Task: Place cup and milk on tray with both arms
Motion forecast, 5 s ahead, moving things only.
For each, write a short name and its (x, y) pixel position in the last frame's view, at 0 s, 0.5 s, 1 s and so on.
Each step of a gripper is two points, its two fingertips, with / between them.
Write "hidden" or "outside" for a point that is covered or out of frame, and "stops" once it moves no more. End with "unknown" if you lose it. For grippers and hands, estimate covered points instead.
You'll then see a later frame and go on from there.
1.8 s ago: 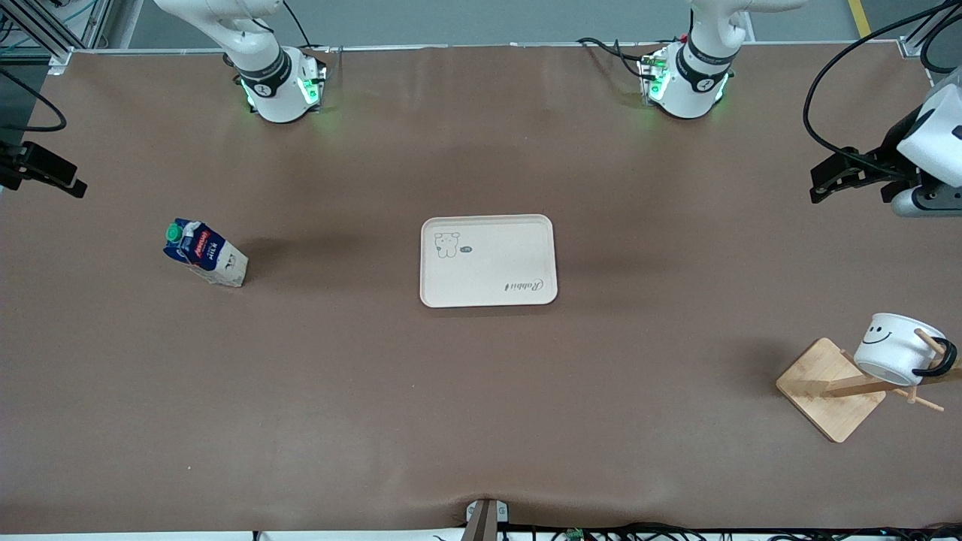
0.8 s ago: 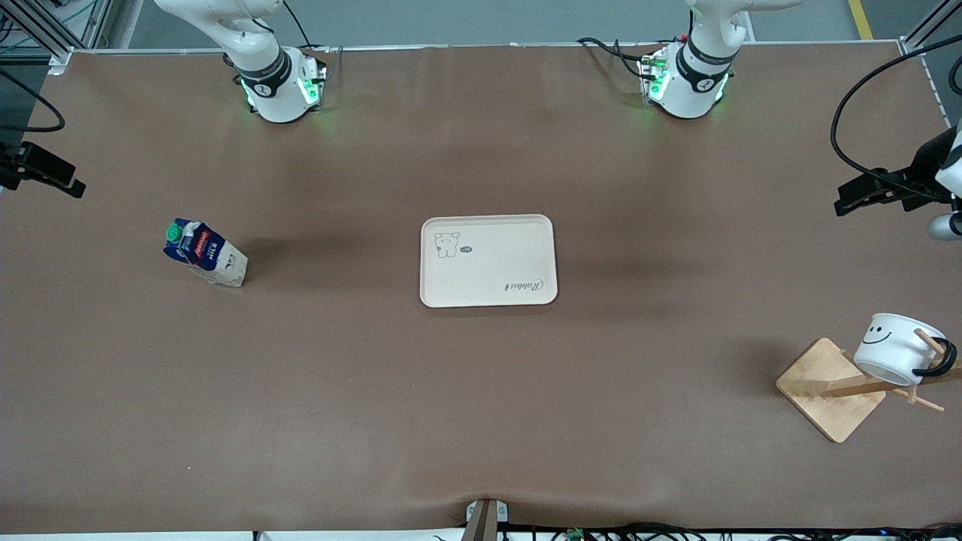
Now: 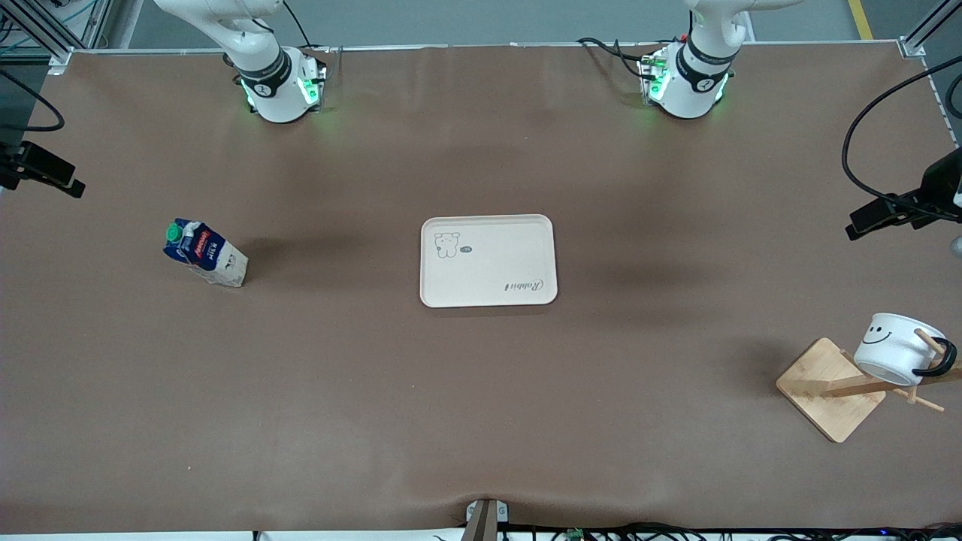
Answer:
white smiley mug: (902, 349) (902, 349) (902, 349) (902, 349) (902, 349) (901, 351) (900, 353) (903, 348) (897, 338) (856, 318) (808, 294)
robot's left gripper: (852, 234)/(909, 223) (860, 231)/(908, 215) (897, 235)/(935, 227) (895, 274)/(931, 274) (886, 302)/(914, 305) (893, 330)/(920, 334) (890, 339)/(910, 342) (887, 339)/(891, 339) (880, 330)/(883, 330) (858, 305)/(862, 306) (800, 288)/(803, 287)

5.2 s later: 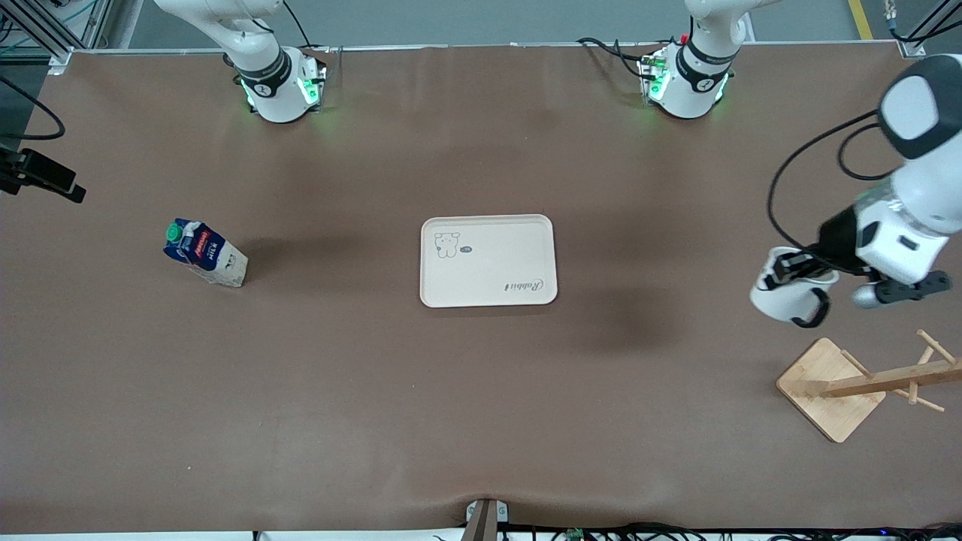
white smiley mug: (792, 287) (654, 265) (602, 250) (551, 236) (534, 234) (526, 240) stops
robot's left gripper: (768, 284)/(772, 284) (633, 267)/(636, 265) (562, 260)/(565, 257) (531, 244)/(534, 242) (514, 241)/(517, 239) (503, 248)/(506, 246) (493, 263)/(515, 248) (527, 285)/(564, 261) (617, 317)/(655, 287) (694, 327)/(736, 300) (789, 323)/(837, 303)
robot's right gripper: (21, 189)/(80, 197) (21, 189)/(81, 197) (30, 208)/(88, 215) (57, 226)/(112, 233) (88, 243)/(136, 251) (107, 234)/(152, 242) (137, 226)/(179, 234) (157, 227)/(196, 235) (168, 229)/(207, 237) (174, 233)/(206, 238) (182, 227)/(204, 230)

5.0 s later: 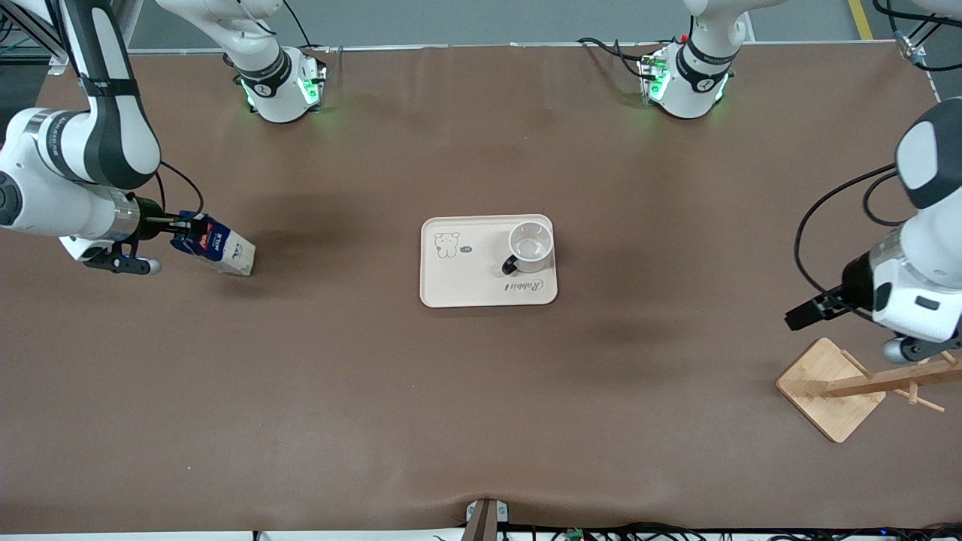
blue and white milk carton: (213, 243) (209, 236) (242, 232) (322, 233) (391, 239) (443, 244) (456, 245) stops
robot's left gripper: (791, 323)/(840, 302) (817, 300)/(869, 280) (843, 275)/(901, 260) (845, 241)/(909, 234) (831, 209)/(894, 206) (821, 189)/(883, 185) (829, 174)/(893, 171) stops
robot's right gripper: (183, 226)/(204, 229) (174, 218)/(196, 220) (202, 209)/(228, 206) (288, 203)/(315, 200) (374, 213)/(399, 211) (425, 219)/(449, 216) (437, 226)/(460, 223) (437, 226)/(460, 224) (439, 224)/(462, 224) (429, 227)/(472, 226) (431, 231)/(475, 229)

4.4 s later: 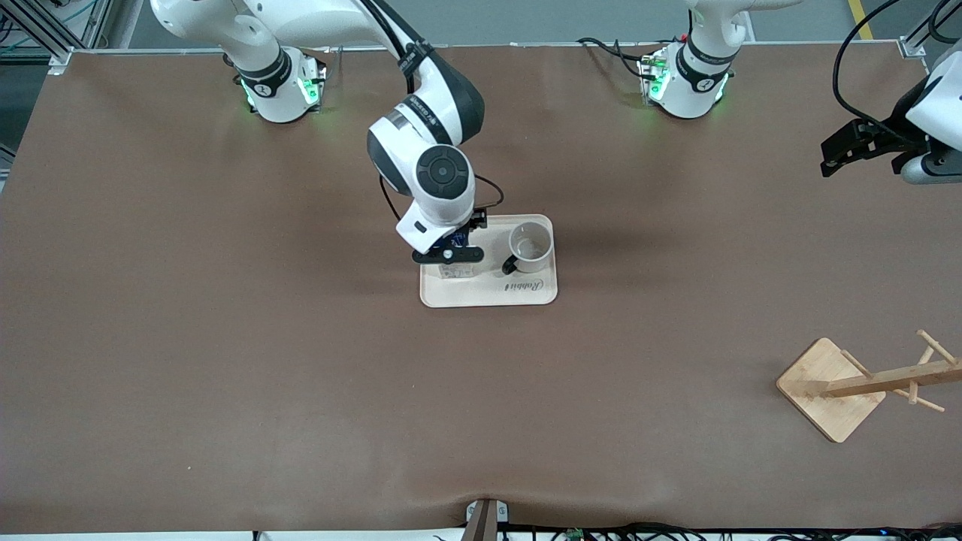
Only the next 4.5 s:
robot's right gripper: (429, 228)/(468, 227) (431, 229)/(474, 228) (430, 229)/(474, 227) (413, 230)/(459, 231) (359, 238)/(409, 244) (265, 212)/(319, 227) (177, 214)/(234, 227) (89, 230)/(145, 238) (52, 218)/(109, 217) (48, 195)/(107, 197)

